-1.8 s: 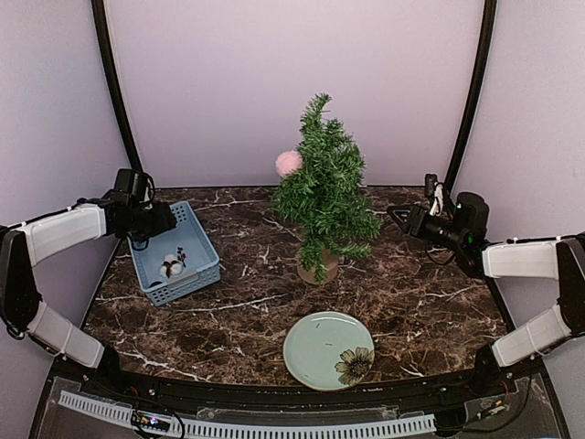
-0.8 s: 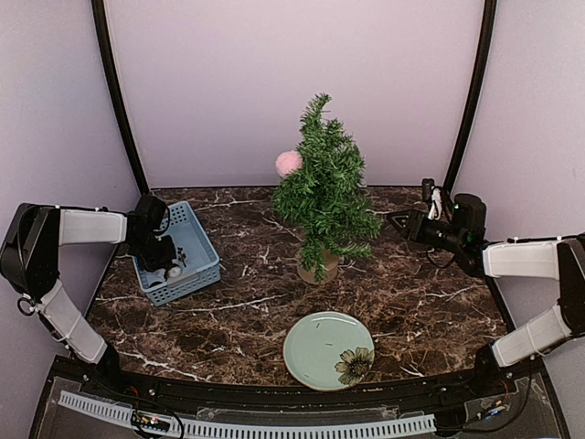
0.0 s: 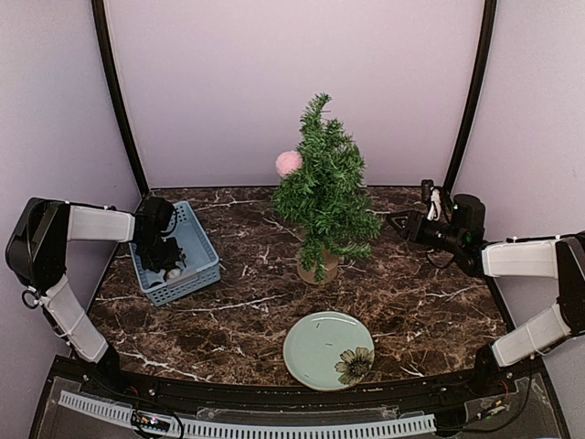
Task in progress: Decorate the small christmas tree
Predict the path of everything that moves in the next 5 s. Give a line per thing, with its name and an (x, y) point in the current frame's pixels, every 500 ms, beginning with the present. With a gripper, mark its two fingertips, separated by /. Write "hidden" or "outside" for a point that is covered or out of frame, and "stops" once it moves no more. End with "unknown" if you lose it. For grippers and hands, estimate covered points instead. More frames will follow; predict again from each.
white cotton sprig: (171, 268) (170, 265) (177, 220) (231, 226) (304, 251) (315, 250) (321, 241) stops
robot's left gripper: (166, 265)/(171, 263) (169, 257)/(169, 257) (165, 214)/(165, 214) (229, 176)/(229, 176) (312, 246)/(312, 246) (322, 249)/(322, 249) (324, 232)/(324, 232) (327, 231)/(333, 242) (310, 219)/(321, 237) (212, 210)/(226, 215) (160, 240)/(172, 234)

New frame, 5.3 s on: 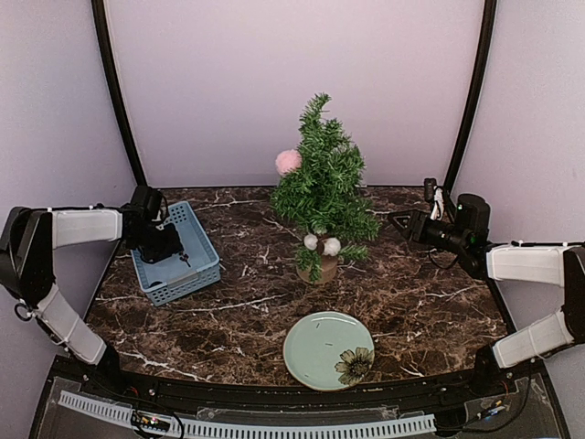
red berry sprig: (184, 257) (186, 256) (184, 255) (179, 253) (174, 227) (213, 207) (271, 227) (304, 244) (304, 244) (306, 239) (321, 197)
robot's left gripper: (171, 253)/(182, 248) (183, 259)/(193, 255) (182, 256)/(186, 255) (179, 258)/(179, 258) (172, 222)/(172, 221) (213, 210)/(213, 210) (275, 240)/(275, 241) (299, 250)/(299, 250) (301, 249)/(301, 249) (301, 240)/(301, 254) (261, 208)/(272, 237)
robot's right gripper: (389, 216)/(399, 219) (389, 216)/(399, 219) (389, 216)/(399, 219) (389, 217)/(399, 219) (389, 208)/(398, 210) (375, 184)/(380, 182) (348, 199)/(347, 188) (317, 231)/(316, 218) (310, 239)/(309, 230) (309, 239)/(309, 238) (329, 190)/(329, 189)

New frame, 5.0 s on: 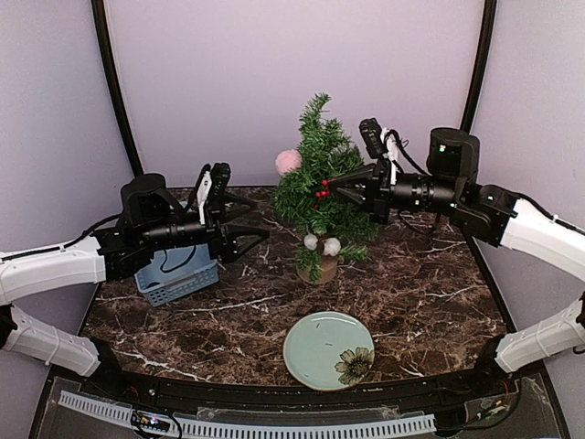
red berry sprig: (322, 194) (319, 196) (317, 196) (316, 185) (316, 194) (316, 202) hidden hidden (319, 206) stops
shiny brown bauble: (154, 289) (154, 289) (154, 289) (154, 289) (154, 289) (154, 289) (154, 289) (154, 289) (154, 289) (163, 285) (178, 276)
robot's left gripper: (257, 206)/(268, 234) (243, 196)/(258, 219) (240, 196)/(257, 218) (240, 196)/(257, 218) (240, 196)/(257, 218) (241, 200)/(257, 222) (238, 202)/(256, 221) (187, 202)/(216, 199) (143, 259)/(172, 248) (147, 280)/(175, 266) (158, 284)/(184, 271)
robot's right gripper: (329, 186)/(329, 185) (312, 185)/(313, 184) (316, 192)/(317, 191) (316, 180)/(316, 179) (312, 195)/(313, 194) (313, 205)/(316, 202) (310, 200)/(322, 187) (311, 202)/(335, 175) (331, 192)/(356, 169) (336, 191)/(362, 168) (337, 190)/(363, 167)

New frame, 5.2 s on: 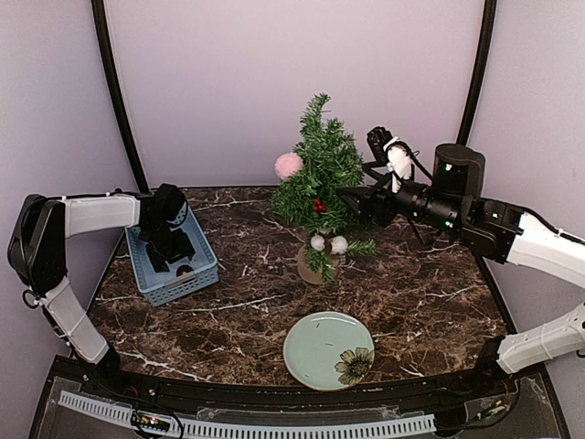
shiny brown bauble: (185, 273) (187, 271) (188, 270) (184, 271) (184, 272) (185, 269) (191, 258) (229, 231) (258, 223) (281, 232) (304, 241)
robot's left gripper: (168, 269)/(189, 258) (174, 268)/(199, 257) (173, 251)/(197, 246) (173, 261)/(191, 266) (168, 261)/(186, 268) (180, 272)/(195, 278) (181, 245)/(194, 250) (225, 205)/(230, 219) (282, 221)/(274, 243) (309, 231)/(301, 252) (313, 233)/(308, 253)
robot's right gripper: (337, 191)/(363, 167) (334, 195)/(360, 171) (334, 195)/(359, 172) (333, 196)/(359, 172) (333, 194)/(358, 170) (333, 194)/(358, 170) (330, 196)/(355, 172) (329, 197)/(347, 176) (338, 225)/(341, 209) (333, 232)/(333, 215) (338, 233)/(345, 209)

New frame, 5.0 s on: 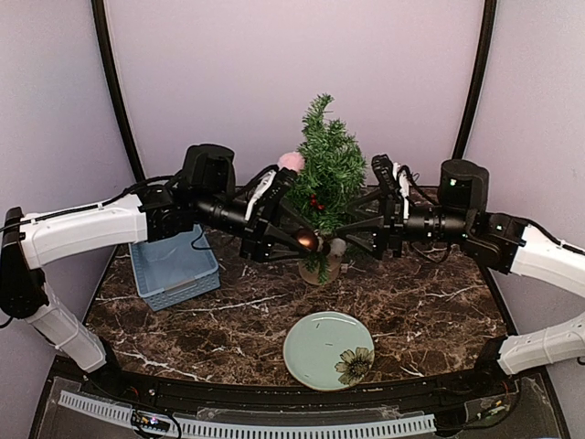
shiny brown bauble: (304, 241) (300, 264) (300, 275) (302, 274) (299, 273) (298, 275) (296, 277) (296, 277) (295, 278) (292, 282) (292, 277)
robot's left gripper: (313, 233)/(308, 253) (303, 266)/(300, 284) (306, 268)/(306, 285) (306, 265)/(306, 280) (303, 266)/(303, 280) (302, 268)/(302, 283) (301, 271)/(301, 285) (301, 270)/(301, 284) (300, 270)/(300, 283) (296, 277)/(296, 290) (297, 270)/(298, 284)
robot's right gripper: (338, 233)/(345, 209) (353, 230)/(368, 203) (369, 231)/(384, 214) (362, 249)/(373, 239) (339, 260)/(346, 253) (320, 271)/(326, 261) (312, 275)/(318, 265) (310, 275)/(315, 268) (311, 273)/(311, 272) (309, 276)/(309, 275) (311, 269)/(312, 269)

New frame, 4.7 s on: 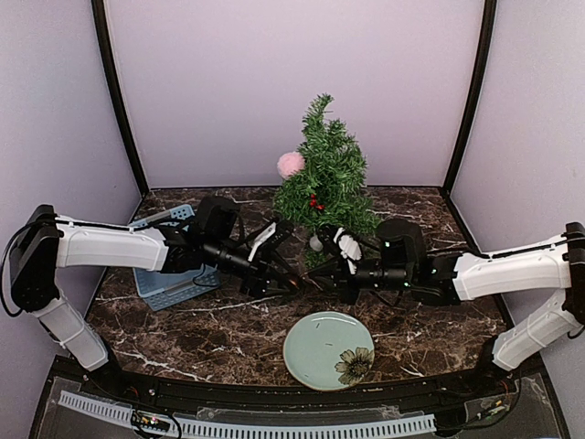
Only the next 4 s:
shiny brown bauble: (291, 284) (293, 276) (295, 275) (295, 273) (294, 273) (292, 282) (298, 288) (301, 291) (308, 287)
robot's left gripper: (296, 277)/(296, 290) (298, 269)/(300, 282) (298, 269)/(301, 282) (297, 264)/(300, 277) (296, 264)/(300, 277) (292, 272)/(296, 285) (288, 267)/(292, 286) (259, 239)/(272, 259) (217, 205)/(236, 204)
robot's right gripper: (309, 275)/(310, 274) (312, 267)/(312, 266) (314, 267)/(314, 266) (313, 262)/(314, 261) (312, 264)/(315, 260) (312, 265)/(317, 259) (314, 261)/(320, 254) (332, 263)/(338, 255) (373, 226)/(383, 218)

